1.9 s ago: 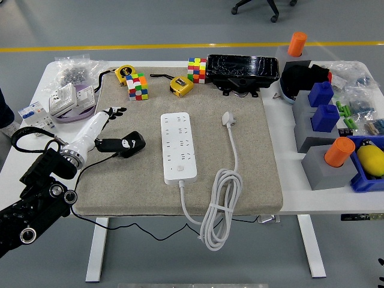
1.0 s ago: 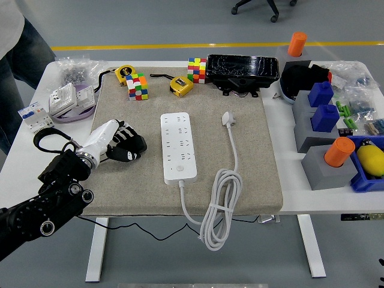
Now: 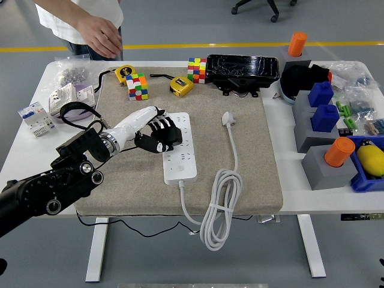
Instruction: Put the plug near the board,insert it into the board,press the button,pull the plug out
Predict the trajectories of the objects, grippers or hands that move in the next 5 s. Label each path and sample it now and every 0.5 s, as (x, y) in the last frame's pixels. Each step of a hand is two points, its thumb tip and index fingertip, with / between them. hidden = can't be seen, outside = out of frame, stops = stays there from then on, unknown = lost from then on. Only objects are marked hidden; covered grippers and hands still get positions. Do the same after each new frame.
black power adapter: (167, 137) (161, 140) (157, 142) (157, 143) (155, 145) (155, 145) (155, 145) (155, 145) (158, 141) stops
black and white robot hand: (173, 148)/(171, 120) (167, 151)/(164, 123) (163, 153)/(160, 124) (163, 153)/(160, 124) (160, 155)/(166, 126) (164, 139)/(161, 107) (154, 157)/(146, 130) (161, 155)/(157, 137) (173, 150)/(167, 133) (185, 149)/(181, 133) (193, 147)/(189, 133)
human hand on the left: (121, 40)/(122, 50) (155, 63)/(151, 75) (148, 73)/(140, 92) (176, 106)/(181, 119) (178, 107)/(184, 121) stops

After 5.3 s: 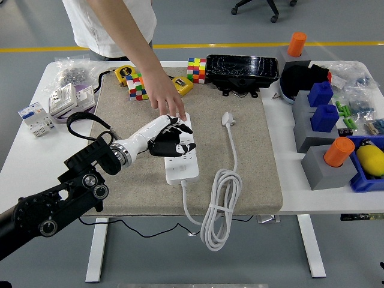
black and white robot hand: (196, 145)/(193, 133) (191, 141)/(187, 129) (189, 137)/(185, 126) (191, 133)/(187, 122) (184, 129)/(179, 117) (176, 143)/(171, 130) (179, 147)/(174, 134) (184, 146)/(180, 134) (187, 146)/(183, 134) (194, 141)/(190, 128) (170, 182)/(178, 152)

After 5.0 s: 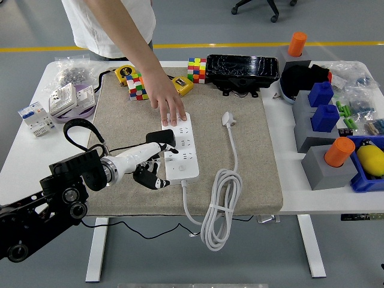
black and white robot hand: (170, 182)/(178, 152) (174, 184)/(185, 158) (175, 189)/(185, 164) (172, 190)/(183, 167) (175, 178)/(184, 156) (179, 158)/(183, 136) (178, 155)/(180, 139) (178, 169)/(183, 153) (176, 183)/(184, 164) (175, 180)/(183, 163) (178, 166)/(185, 150)

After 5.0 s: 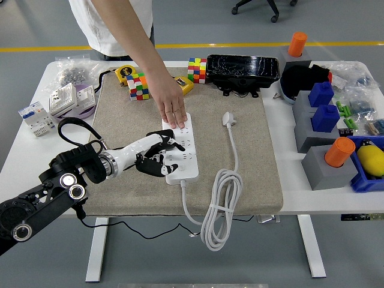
black power adapter: (160, 140) (160, 140) (160, 140) (160, 140) (156, 132) (138, 129) (120, 141) (120, 145) stops
black and white robot hand: (178, 166)/(185, 150) (171, 129)/(168, 108) (170, 147)/(163, 120) (171, 151)/(163, 125) (166, 140)/(158, 117) (148, 135)/(138, 114) (129, 146)/(118, 122) (120, 136)/(106, 112) (102, 116)/(89, 104) (96, 116)/(88, 108) (94, 125)/(86, 117)
human hand on the left: (179, 108)/(186, 121) (179, 108)/(185, 121) (179, 107)/(185, 121) (181, 103)/(185, 120) (183, 101)/(185, 120) (147, 79)/(148, 93) (98, 40)/(94, 53) outside outside outside outside
human hand on the right: outside outside outside outside (189, 34)/(193, 50) (176, 79)/(180, 96) (145, 85)/(153, 100) (107, 61)/(118, 69) outside outside outside

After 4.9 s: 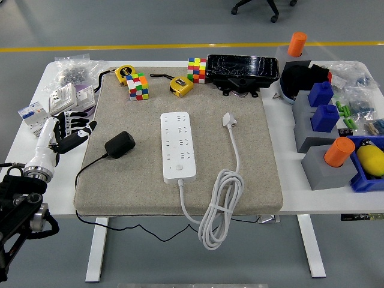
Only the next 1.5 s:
black and white robot hand: (96, 122)/(88, 114) (88, 133)/(80, 127) (87, 137)/(81, 131) (88, 138)/(81, 133)

